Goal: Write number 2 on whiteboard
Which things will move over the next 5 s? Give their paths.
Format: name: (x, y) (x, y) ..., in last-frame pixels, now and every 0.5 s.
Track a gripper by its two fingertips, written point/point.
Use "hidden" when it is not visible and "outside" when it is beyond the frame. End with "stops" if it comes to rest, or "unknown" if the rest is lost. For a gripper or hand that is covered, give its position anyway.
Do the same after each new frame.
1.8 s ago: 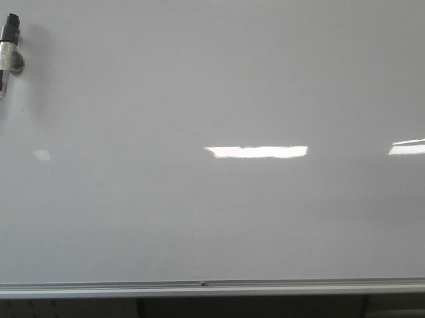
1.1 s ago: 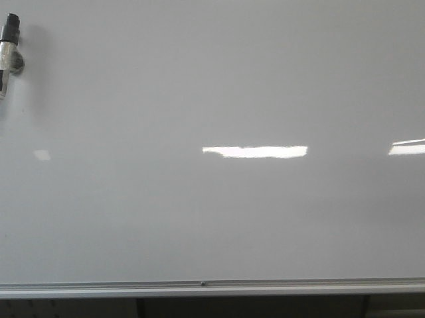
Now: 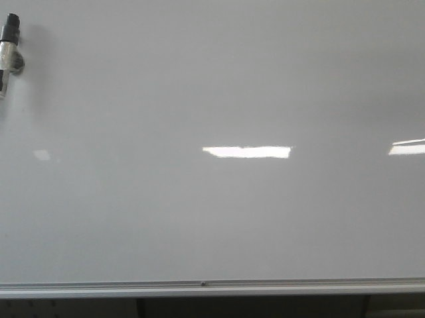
white marker with black cap and taped magnet: (8, 56) (8, 56) (8, 56) (8, 56) (8, 56) (8, 56) (8, 56) (8, 56) (5, 61) (29, 47) (67, 22)
left gripper: outside outside outside outside outside (12, 44)/(19, 82) (25, 53)/(23, 85) (30, 57)/(19, 87) (29, 63)/(11, 95) (46, 62)/(28, 83) (74, 54)/(57, 58)

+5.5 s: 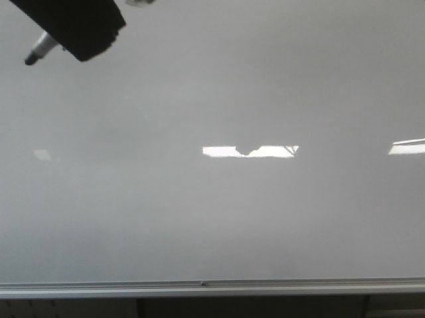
white marker with black cap and taped magnet: (101, 0) (176, 18) (177, 18) (175, 19) (357, 24) (420, 10) (403, 1) (376, 17) (355, 34) (368, 56) (345, 98)
left gripper: (100, 48)/(83, 36) (163, 86)/(144, 72) (163, 86)/(144, 72) (161, 90)/(140, 74) (19, 2)/(4, 0) outside outside outside outside outside outside
right gripper: outside (335, 13)/(272, 0) (287, 0)/(259, 0) (282, 0)/(258, 0) (408, 2)/(388, 0) outside outside outside (365, 38)/(361, 22) (381, 65)/(373, 43) (360, 113)/(352, 89)

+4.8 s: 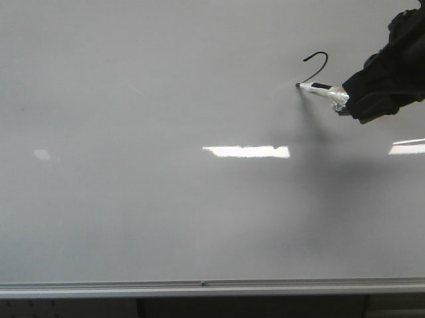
white marker with black cap and taped magnet: (340, 97) (370, 78) (378, 60) (363, 53) (312, 48) (261, 42) (212, 37) hidden hidden hidden (7, 52)
left gripper: outside outside outside (112, 15)/(85, 6) (137, 28)/(112, 21) (162, 41)/(138, 36) (186, 54)/(163, 50) outside outside outside (24, 72)/(10, 85)
right gripper: (354, 111)/(347, 89) (383, 96)/(379, 66) (405, 77)/(400, 42) (415, 66)/(403, 28) outside outside outside outside outside outside outside

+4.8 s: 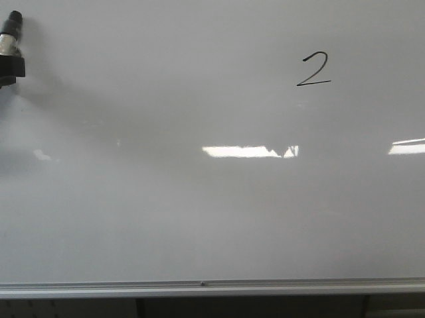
left gripper: (21, 67)/(12, 78) (27, 76)/(8, 91) outside outside outside outside outside outside outside outside outside

